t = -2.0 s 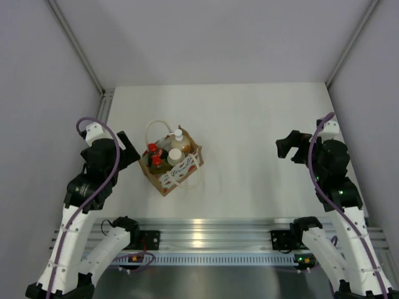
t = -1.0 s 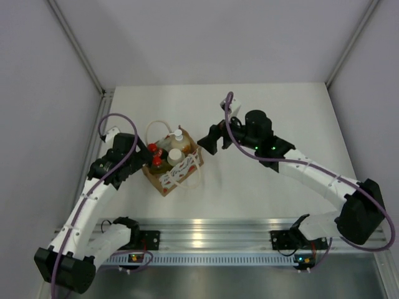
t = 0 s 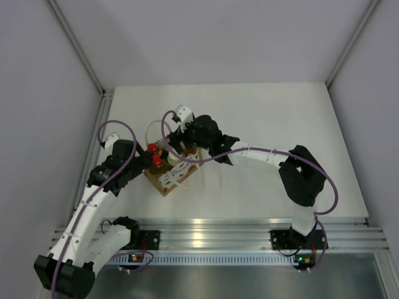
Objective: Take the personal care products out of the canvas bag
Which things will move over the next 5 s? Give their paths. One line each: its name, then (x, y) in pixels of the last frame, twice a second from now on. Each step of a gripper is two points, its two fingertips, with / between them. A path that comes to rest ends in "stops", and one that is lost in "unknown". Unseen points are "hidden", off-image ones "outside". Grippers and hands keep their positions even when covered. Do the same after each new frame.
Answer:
cream pump soap bottle: (181, 146) (181, 146) (181, 146) (181, 146) (181, 144) (183, 131) (191, 105) (207, 113) (222, 121) (222, 124) (223, 126)
right gripper: (171, 136)/(181, 149) (172, 134)/(181, 145) (173, 135)/(180, 143) (173, 136)/(180, 141) (174, 132)/(180, 138) (175, 115)/(182, 122) (187, 81)/(196, 89) (204, 94)/(212, 102) (219, 106)/(226, 113) (221, 109)/(228, 114) (219, 111)/(228, 115)

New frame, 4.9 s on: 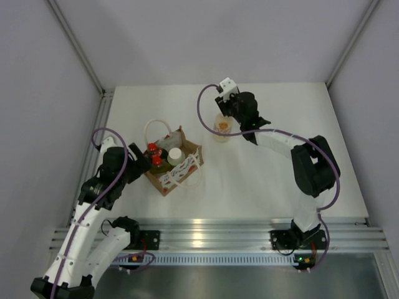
pale green bottle with white cap: (177, 164) (177, 164) (177, 164) (177, 164) (177, 164) (177, 164) (177, 164) (177, 164) (178, 162) (181, 144) (191, 120)
right gripper: (219, 110)/(228, 115) (219, 114)/(230, 113) (199, 119)/(212, 116) (170, 151)/(186, 160) (167, 155)/(182, 163) (166, 156)/(181, 163) (167, 160)/(180, 168) (168, 160)/(180, 167) (169, 158)/(181, 165) (172, 138)/(186, 148) (182, 115)/(197, 126)

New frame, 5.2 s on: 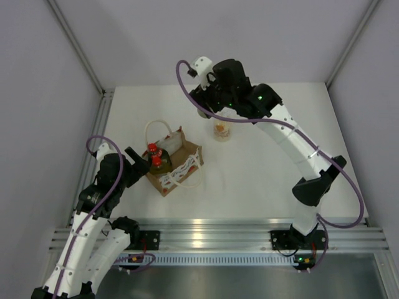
pale green bottle with white cap: (205, 107) (264, 101) (261, 114) (255, 119) stops
left gripper: (127, 148)/(150, 166) (127, 148)/(150, 166) (127, 148)/(150, 166) (126, 148)/(149, 166) (126, 148)/(149, 166) (125, 148)/(149, 166) (125, 148)/(148, 166) (120, 145)/(144, 163) (121, 142)/(143, 163) stops
right gripper: (196, 102)/(210, 113) (257, 103)/(273, 100) (255, 114)/(270, 113) (250, 118)/(264, 116) (236, 123)/(249, 125) (219, 127)/(230, 134) (203, 132)/(211, 143) (174, 159)/(180, 176) (159, 160)/(168, 177) (153, 158)/(159, 174) (152, 159)/(156, 171)

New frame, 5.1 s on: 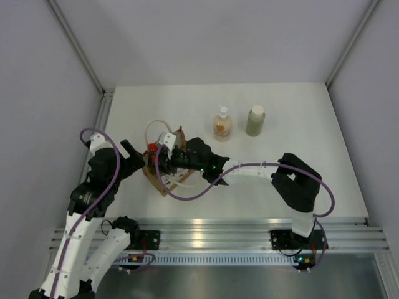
yellow bottle with red cap: (161, 171) (161, 171) (161, 171) (163, 157) (199, 123) (237, 107) (247, 127) (252, 137) stops
right gripper: (152, 159)/(156, 170) (151, 160)/(155, 168) (151, 160)/(154, 167) (156, 142)/(155, 149) (198, 102)/(193, 109) (241, 86)/(235, 91) (251, 109)/(247, 115) (253, 117)/(248, 129) (235, 109)/(234, 128) (208, 111)/(215, 129) (180, 128)/(186, 148)

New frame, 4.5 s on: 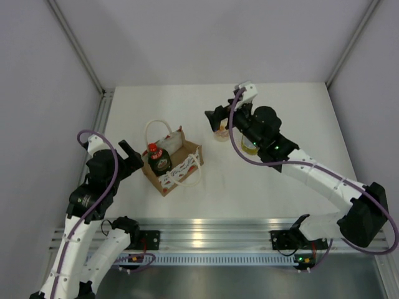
dark green bottle with red cap: (159, 160) (159, 160) (159, 160) (159, 160) (159, 159) (159, 160) (159, 160) (158, 155) (166, 138) (183, 127) (210, 131)
right gripper: (206, 112)/(214, 131) (178, 129)/(184, 149) (161, 137)/(166, 156) (154, 139)/(156, 156) (150, 142)/(148, 154) (149, 143)/(148, 153) (150, 143)/(148, 152) (152, 136)/(148, 145) (159, 117)/(155, 126) (177, 105)/(172, 114) (209, 113)/(204, 120)

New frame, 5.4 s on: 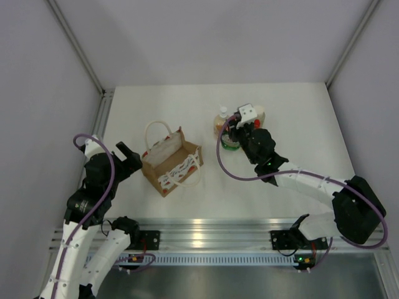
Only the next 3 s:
dark green bottle with red cap: (231, 134) (232, 143) (233, 148) stops
left gripper: (118, 143)/(141, 164) (118, 143)/(141, 164) (118, 143)/(141, 164) (121, 142)/(142, 163) (122, 140)/(143, 164) (119, 142)/(137, 166) (117, 143)/(134, 168)
right gripper: (233, 118)/(229, 125) (235, 127)/(229, 132) (236, 130)/(230, 136) (237, 121)/(236, 135) (249, 123)/(251, 141) (275, 154)/(285, 164) (294, 175)/(308, 179)

